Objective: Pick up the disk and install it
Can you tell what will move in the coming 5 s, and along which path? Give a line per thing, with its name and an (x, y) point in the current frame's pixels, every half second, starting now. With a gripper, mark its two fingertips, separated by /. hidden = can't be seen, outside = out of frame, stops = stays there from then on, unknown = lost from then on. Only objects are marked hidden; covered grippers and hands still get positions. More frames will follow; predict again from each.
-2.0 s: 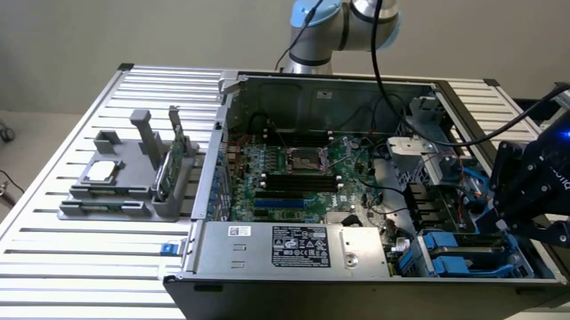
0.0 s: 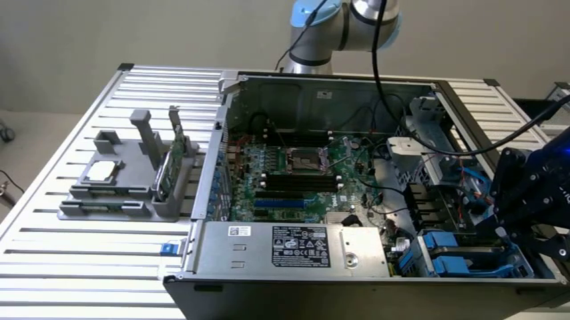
gripper: (482, 234)/(482, 234) (474, 233)/(474, 233) (456, 233)/(456, 232) (446, 231)/(446, 230) (445, 231)/(445, 230) (445, 231)/(445, 230) (445, 231)/(445, 230) (445, 233)/(442, 221) (447, 218)/(444, 207) (457, 213)/(453, 202) (465, 214)/(461, 203)

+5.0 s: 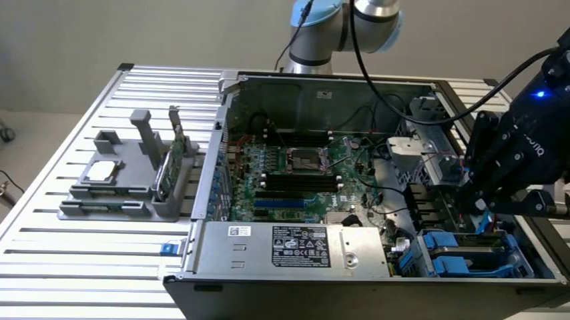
gripper: (465, 214)/(461, 203) (468, 210)/(463, 200) (475, 213)/(470, 203) (475, 212)/(470, 202) (474, 214)/(469, 204) (474, 214)/(469, 204) (474, 215)/(469, 205) (472, 212)/(470, 208) (471, 213)/(469, 209) (472, 218)/(470, 213) (471, 222)/(469, 218)

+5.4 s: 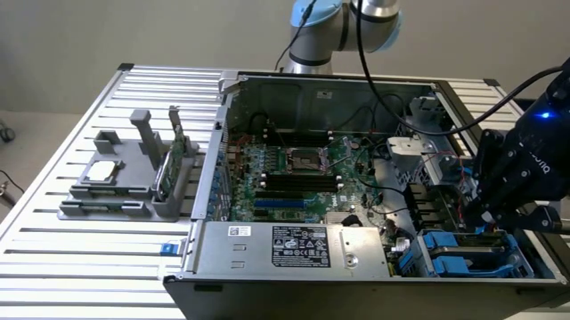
gripper: (471, 224)/(469, 220) (471, 226)/(469, 221) (471, 229)/(469, 224) (469, 231)/(467, 226) (469, 232)/(467, 227) (470, 233)/(468, 228) (470, 233)/(468, 229) stops

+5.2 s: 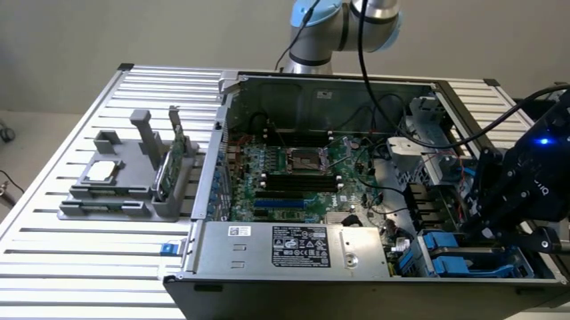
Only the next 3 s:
gripper: (471, 238)/(469, 233) (471, 240)/(469, 235) (471, 240)/(469, 236) (474, 242)/(469, 231) (472, 238)/(467, 227) (462, 236)/(457, 225) (458, 230)/(456, 223)

